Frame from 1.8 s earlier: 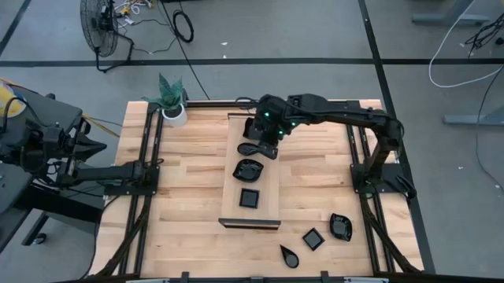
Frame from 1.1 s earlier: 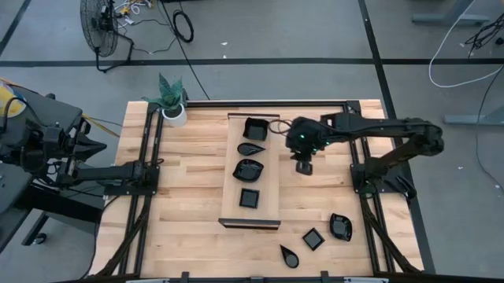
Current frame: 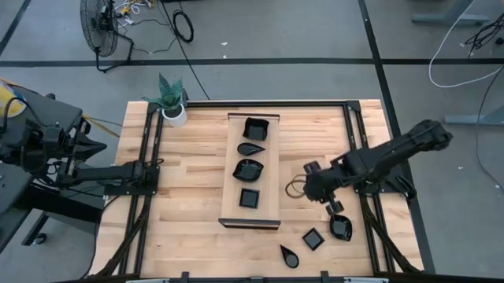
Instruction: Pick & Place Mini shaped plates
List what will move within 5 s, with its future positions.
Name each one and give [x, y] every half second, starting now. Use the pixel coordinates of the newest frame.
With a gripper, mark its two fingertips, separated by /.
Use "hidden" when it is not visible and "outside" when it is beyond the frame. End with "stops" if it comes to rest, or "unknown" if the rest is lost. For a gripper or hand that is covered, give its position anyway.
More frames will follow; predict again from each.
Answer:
black leaf-shaped dish: [341, 227] [341, 227] [341, 227] [341, 227] hidden hidden hidden hidden hidden [334, 219] [314, 201]
robot's right gripper: [313, 199]/[310, 193] [323, 213]/[320, 207] [337, 225]/[331, 222] [335, 225]/[328, 223] [331, 222]/[325, 221] [331, 219]/[329, 219] [331, 217]/[329, 217] [332, 216]/[331, 216] [331, 215]/[331, 215] [329, 209]/[329, 209] [321, 196]/[321, 196]

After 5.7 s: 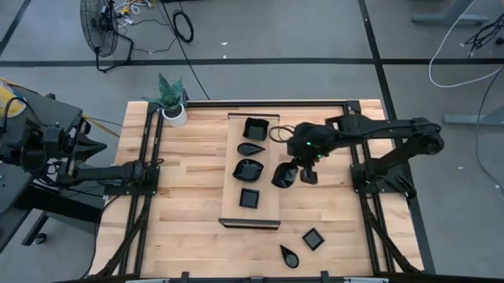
black leaf-shaped dish: [285, 175] [264, 167] [251, 167] stops
robot's right gripper: [293, 165]/[293, 165] [274, 159]/[274, 159] [262, 161]/[262, 160] [259, 159]/[259, 158] [258, 158]/[258, 158] [258, 158]/[258, 158] [257, 160]/[258, 157] [261, 163]/[262, 157] [271, 166]/[270, 159] [294, 185]/[291, 178] [302, 208]/[298, 201]

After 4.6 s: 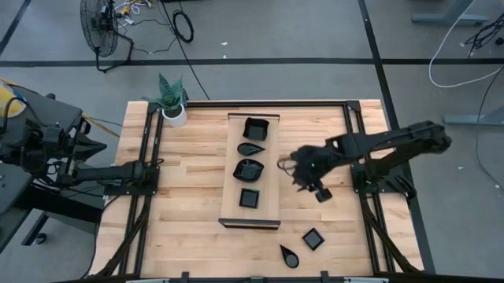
robot's right gripper: [298, 191]/[294, 184] [304, 212]/[300, 205] [316, 230]/[310, 224] [315, 231]/[310, 226] [316, 233]/[311, 228] [320, 235]/[319, 228] [317, 239]/[317, 232] [317, 235]/[318, 228] [316, 239]/[317, 231] [315, 240]/[317, 231] [316, 240]/[317, 235]

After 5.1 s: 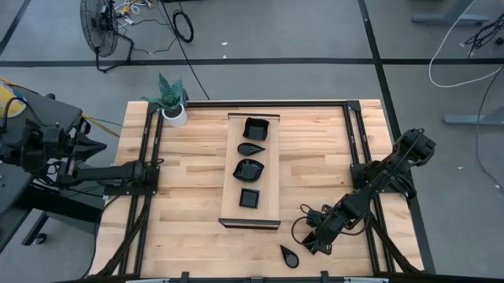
black square dish: [313, 243] [315, 246] [312, 249] [303, 255] [277, 248] [257, 211] [256, 189] [254, 193] [252, 196] stops
robot's right gripper: [315, 241]/[316, 237] [316, 240]/[316, 239] [316, 242]/[316, 242] [307, 249]/[307, 249] [283, 242]/[283, 242] [264, 209]/[264, 209] [264, 189]/[264, 189] [261, 189]/[261, 189] [260, 196]/[260, 196] stops

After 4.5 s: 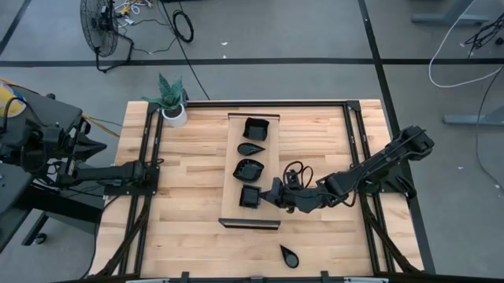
robot's right gripper: [259, 195]/[259, 195] [258, 196]/[258, 196] [257, 194]/[258, 195] [256, 195]/[258, 197] [259, 193]/[261, 194] [274, 196]/[275, 191] [291, 222]/[290, 215] [314, 264]/[308, 258] [315, 269]/[309, 265] [304, 277]/[299, 280] [293, 270]/[287, 273]

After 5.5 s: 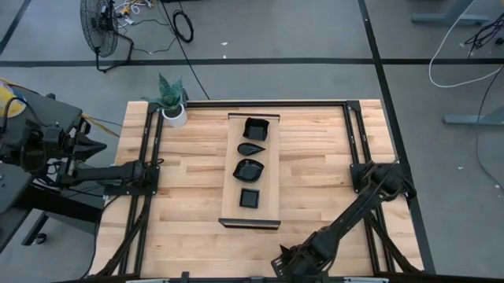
black teardrop dish: [290, 257] [290, 257] [290, 257] [290, 257] [290, 256] [288, 254] [289, 257] [288, 263] [290, 264] [293, 235] [289, 202]
robot's right gripper: [290, 261]/[284, 264] [288, 261]/[283, 264] [288, 258]/[283, 262] [288, 257]/[284, 261] [287, 259]/[285, 259] [285, 256]/[284, 257] [285, 257]/[285, 257] [284, 263]/[284, 263] [287, 262]/[286, 262] [295, 231]/[294, 231] [293, 198]/[293, 198]

